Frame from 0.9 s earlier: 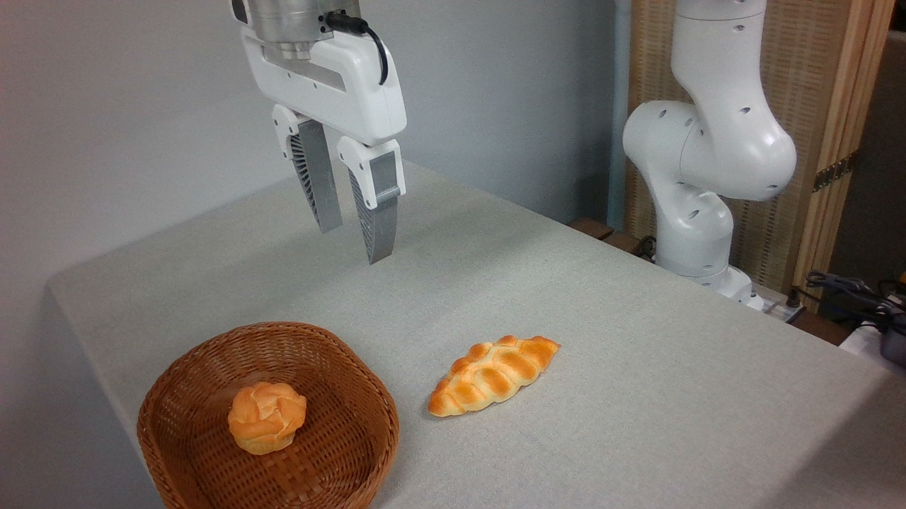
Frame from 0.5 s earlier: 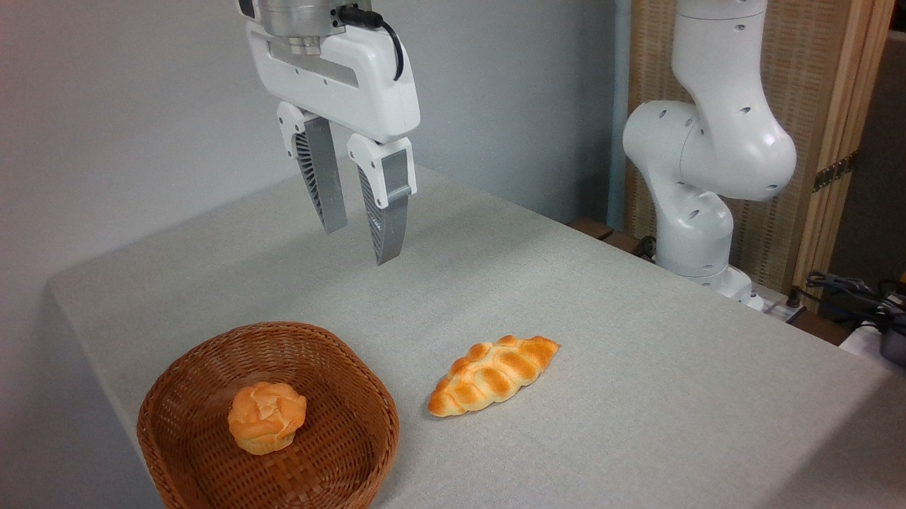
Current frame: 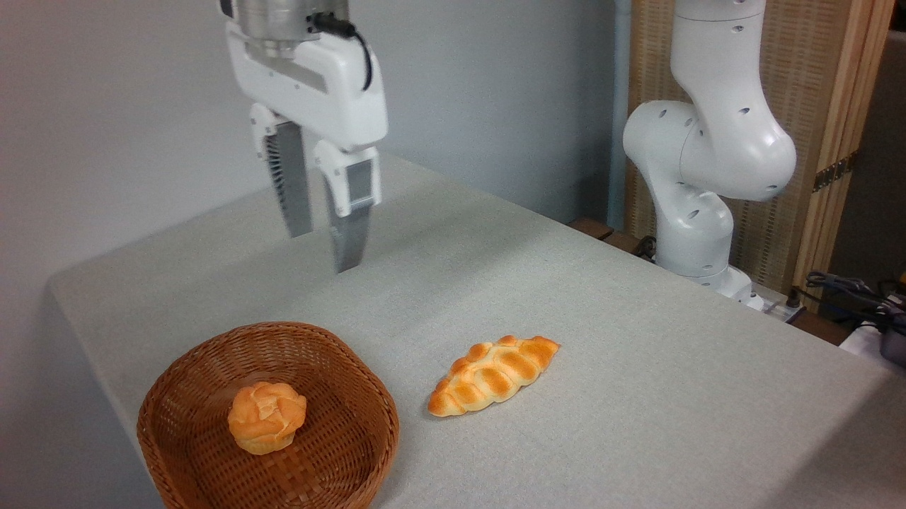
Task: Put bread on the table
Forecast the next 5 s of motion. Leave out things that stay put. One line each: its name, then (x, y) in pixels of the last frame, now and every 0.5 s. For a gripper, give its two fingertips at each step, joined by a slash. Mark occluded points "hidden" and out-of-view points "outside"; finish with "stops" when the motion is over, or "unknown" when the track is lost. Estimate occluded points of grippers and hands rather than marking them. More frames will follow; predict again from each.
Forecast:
round knotted bread roll: (266, 417) (266, 417) (265, 419) (265, 420) (255, 411) (250, 385) (316, 307) (372, 290) (388, 303) stops
robot gripper: (348, 269)/(300, 235) (252, 372)/(221, 327) (262, 416)/(245, 380) (266, 436)/(256, 404) (253, 418)/(247, 390) (247, 382)/(241, 357) (312, 302)/(303, 283) (367, 286)/(358, 271) (378, 298)/(360, 272) (363, 292)/(337, 261) (358, 278)/(325, 247)

